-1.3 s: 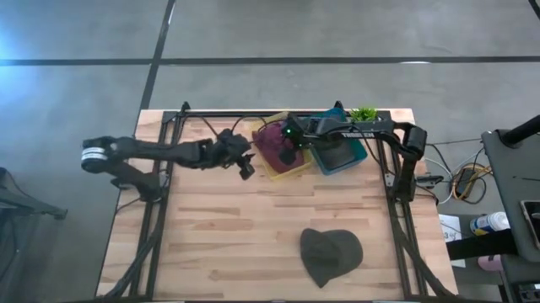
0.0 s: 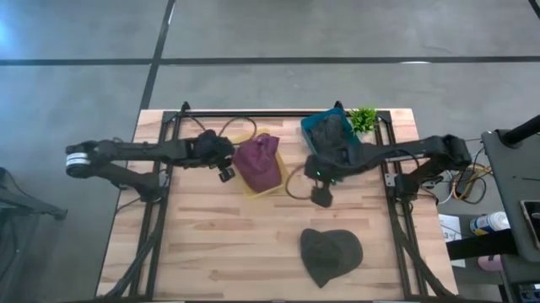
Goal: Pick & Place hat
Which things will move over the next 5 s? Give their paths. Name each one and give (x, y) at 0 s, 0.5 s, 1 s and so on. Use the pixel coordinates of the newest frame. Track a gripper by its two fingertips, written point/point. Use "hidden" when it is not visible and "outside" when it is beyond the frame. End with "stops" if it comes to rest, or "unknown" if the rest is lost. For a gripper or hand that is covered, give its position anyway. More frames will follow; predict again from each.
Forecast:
yellow plastic basket: (258, 163) (257, 161) (256, 160) (256, 158) (256, 158) (256, 158) (256, 158) (250, 157) (242, 156) stops
maroon cap: (257, 162) (256, 160) (256, 158) (255, 156) (255, 156) (255, 156) (255, 156) (250, 156) (243, 156) stops
teal plastic basket: (332, 141) (332, 141) (332, 141) (330, 141) (323, 144) (316, 146) (312, 145) (302, 142) (292, 139) stops
crumpled black cap: (332, 141) (332, 141) (332, 141) (330, 142) (323, 145) (316, 148) (313, 147) (304, 143) (294, 140) stops
robot's left gripper: (229, 152)/(232, 158) (249, 190)/(250, 197) (261, 200)/(263, 207) (249, 185)/(251, 192) (246, 175)/(249, 182) (218, 174)/(222, 180) (217, 170)/(222, 174) (218, 151)/(224, 155) (216, 140)/(221, 144) (251, 172)/(253, 178) (279, 234)/(279, 241)
robot's right gripper: (312, 191)/(316, 174) (330, 195)/(337, 180) (326, 174)/(335, 161) (310, 179)/(317, 166) (284, 177)/(288, 162) (327, 174)/(334, 159) (346, 161)/(360, 153) (324, 155)/(336, 147) (316, 146)/(328, 135) (329, 181)/(338, 167) (349, 239)/(355, 225)

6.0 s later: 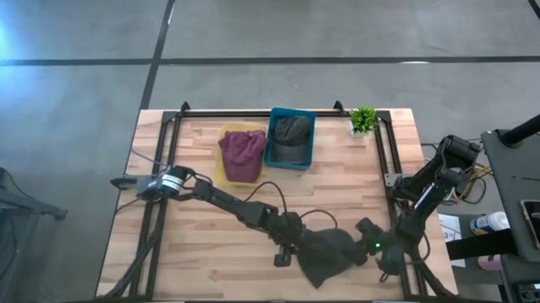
dark gray baseball cap: (326, 255) (319, 253) (313, 244) (307, 235) (300, 225) (296, 219) (294, 215) (295, 208) (294, 196) (285, 181) (277, 172)
robot's left gripper: (300, 246)/(299, 253) (299, 239)/(298, 246) (306, 232)/(306, 240) (260, 202)/(262, 209) (279, 203)/(279, 209) (256, 192)/(257, 198) (280, 202)/(280, 209) (270, 198)/(270, 205) (279, 190)/(276, 197) (275, 178)/(269, 185) (267, 175)/(259, 179)
robot's right gripper: (344, 253)/(353, 246) (333, 255)/(336, 249) (332, 248)/(332, 247) (329, 240)/(329, 240) (333, 233)/(333, 233) (332, 222)/(332, 222) (323, 219)/(323, 219) (327, 215)/(327, 215) (327, 207)/(327, 207) (312, 188)/(312, 188) (298, 183)/(298, 183)

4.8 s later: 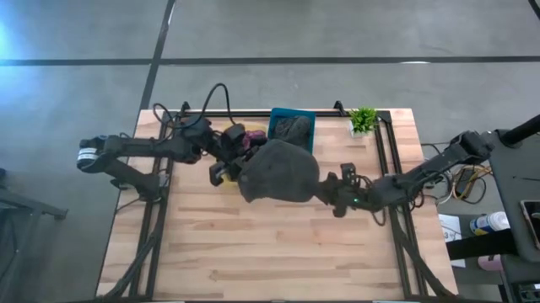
dark gray baseball cap: (278, 172) (274, 172) (276, 182) (283, 204) (281, 217) (283, 231) (284, 237) (289, 237) (289, 239) stops
robot's left gripper: (270, 174)/(262, 179) (267, 171)/(260, 175) (268, 175)/(261, 178) (269, 191)/(266, 195) (255, 202)/(254, 205) (260, 214)/(259, 217) (256, 232)/(256, 236) (259, 249)/(258, 254) (287, 249)/(286, 255) (292, 251)/(290, 258) (288, 245)/(287, 252)
robot's right gripper: (304, 182)/(304, 182) (297, 183)/(297, 182) (297, 189)/(297, 185) (293, 213)/(294, 212) (296, 223)/(296, 223) (300, 231)/(300, 231) (300, 239)/(300, 238) (304, 238)/(303, 237) (302, 239)/(301, 238) (306, 243)/(300, 235) (325, 254)/(319, 242)

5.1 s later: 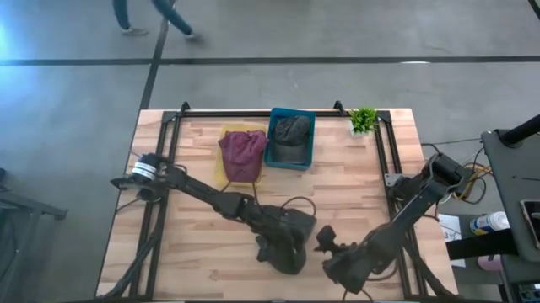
dark gray baseball cap: (289, 241) (288, 241) (288, 239) (287, 239) (286, 239) (289, 234) (292, 232) (295, 229) (295, 228) (298, 188) (292, 145)
robot's left gripper: (289, 244)/(287, 251) (277, 255)/(275, 262) (265, 246)/(264, 253) (263, 248)/(261, 255) (243, 239)/(239, 246) (251, 246)/(247, 253) (257, 247)/(252, 253) (257, 246)/(253, 253) (250, 240)/(247, 248) (243, 218)/(241, 227) (241, 199)/(242, 208)
robot's right gripper: (323, 261)/(316, 249) (312, 274)/(307, 260) (285, 270)/(284, 256) (288, 267)/(289, 254) (276, 280)/(272, 266) (274, 270)/(275, 257) (277, 265)/(279, 253) (281, 257)/(283, 251) (286, 245)/(286, 245) (291, 190)/(291, 190) (294, 133)/(294, 133)

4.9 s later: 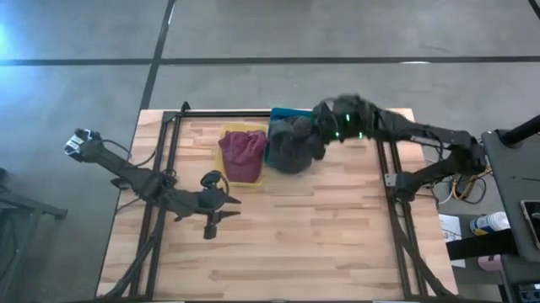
robot's left gripper: (241, 204)/(240, 213) (243, 170)/(246, 177) (242, 158)/(247, 164) (246, 152)/(250, 158) (263, 125)/(266, 129) (273, 92)/(276, 96) (277, 104)/(279, 107) (278, 110)/(280, 113) (278, 115)/(280, 118) (272, 123)/(274, 126) (273, 125)/(275, 129)
robot's right gripper: (294, 140)/(294, 140) (294, 126)/(294, 126) (292, 122)/(292, 122) (293, 124)/(295, 122) (299, 108)/(301, 102) (308, 118)/(311, 112) (300, 116)/(303, 113) (296, 113)/(300, 110) (298, 109)/(303, 105) (304, 125)/(309, 121) (297, 113)/(301, 109)

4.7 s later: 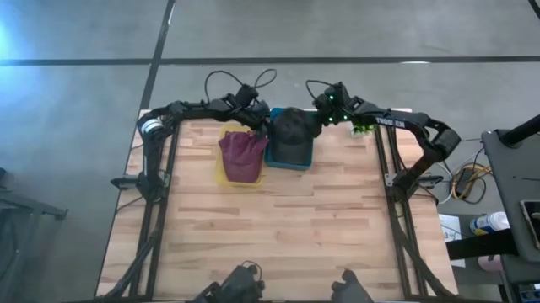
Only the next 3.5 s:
robot's left gripper: (273, 129)/(274, 133) (274, 115)/(275, 119) (260, 137)/(262, 140) (248, 167)/(249, 170) (235, 178)/(234, 183) (228, 179)/(227, 184) (224, 186)/(224, 190) (218, 183)/(217, 187)
robot's right gripper: (303, 125)/(308, 120) (298, 107)/(302, 102) (314, 138)/(317, 131) (340, 157)/(341, 150) (342, 169)/(342, 163) (335, 179)/(335, 174) (334, 182)/(335, 177) (342, 174)/(341, 169)

